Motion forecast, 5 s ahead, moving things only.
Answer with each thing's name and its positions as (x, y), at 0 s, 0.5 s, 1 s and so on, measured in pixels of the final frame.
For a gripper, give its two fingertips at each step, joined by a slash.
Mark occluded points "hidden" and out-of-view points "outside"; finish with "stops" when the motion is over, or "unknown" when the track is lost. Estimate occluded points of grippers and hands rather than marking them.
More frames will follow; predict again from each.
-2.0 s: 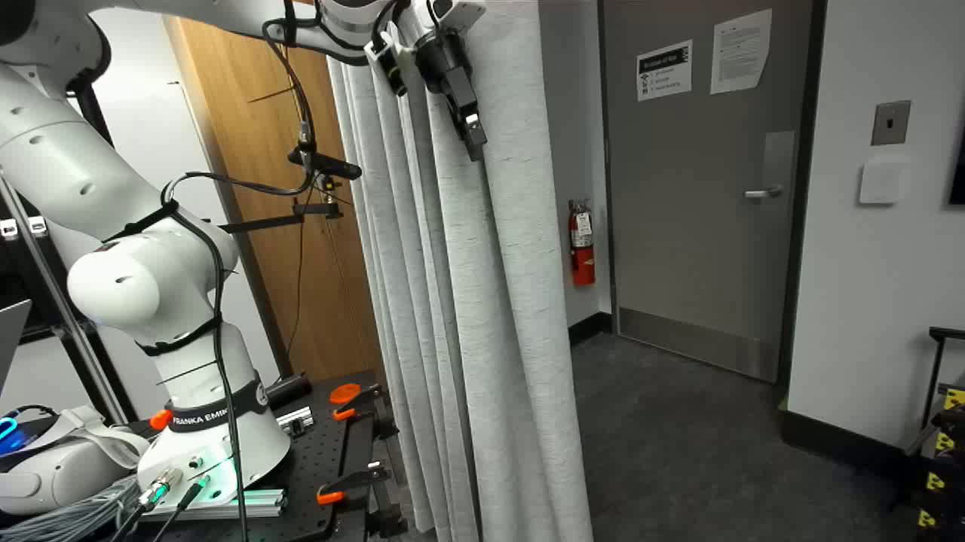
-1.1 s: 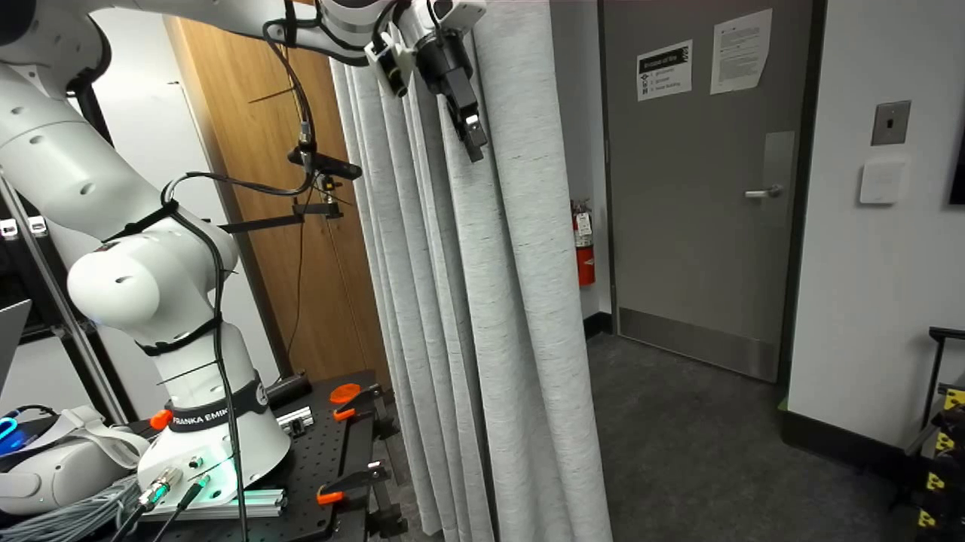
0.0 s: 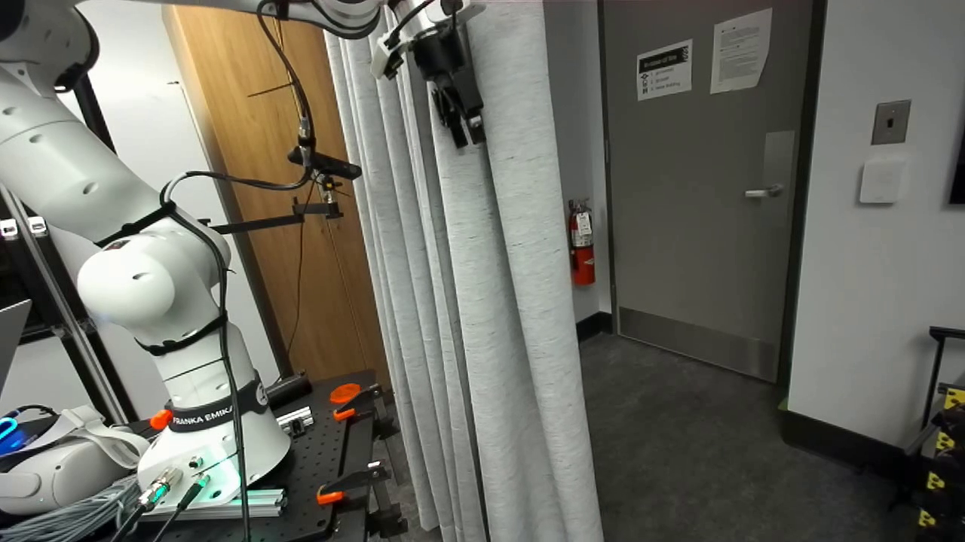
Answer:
grey fabric curtain: (475, 263) (475, 263) (476, 263) (481, 263) (486, 263) (502, 260) (553, 259) (639, 262) (677, 263) (685, 263) (686, 263)
black two-finger gripper: (460, 146)/(480, 142) (466, 78)/(499, 81) (470, 29)/(514, 36) outside outside outside outside outside outside outside outside

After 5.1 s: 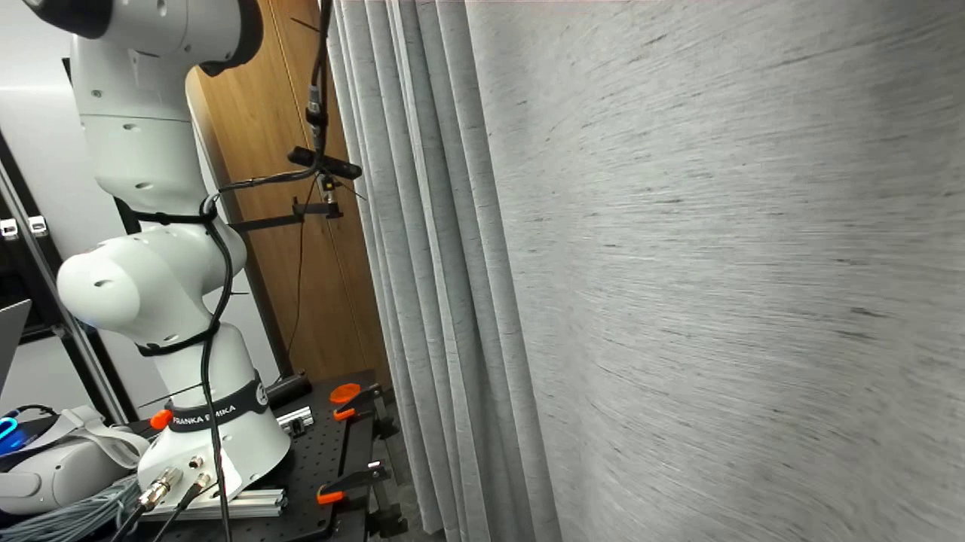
grey fabric curtain: (686, 263) (686, 263) (686, 263) (683, 263) (678, 263) (646, 262) (614, 260) (584, 259) (564, 259) (544, 259) (532, 259)

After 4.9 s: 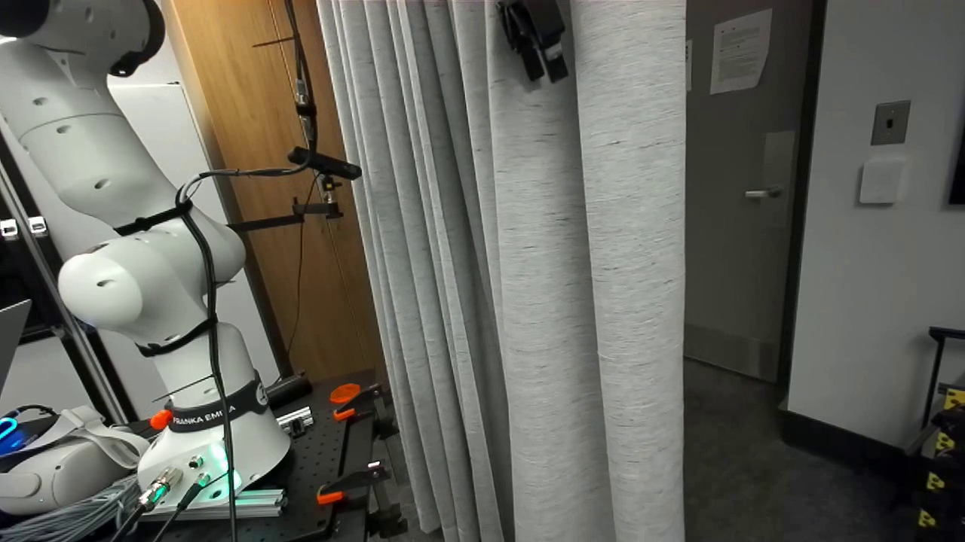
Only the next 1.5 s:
grey fabric curtain: (529, 259) (538, 259) (547, 260) (555, 260)
black two-finger gripper: (535, 78)/(559, 80) (503, 62)/(527, 61) (470, 46)/(495, 42) (440, 32)/(464, 24)

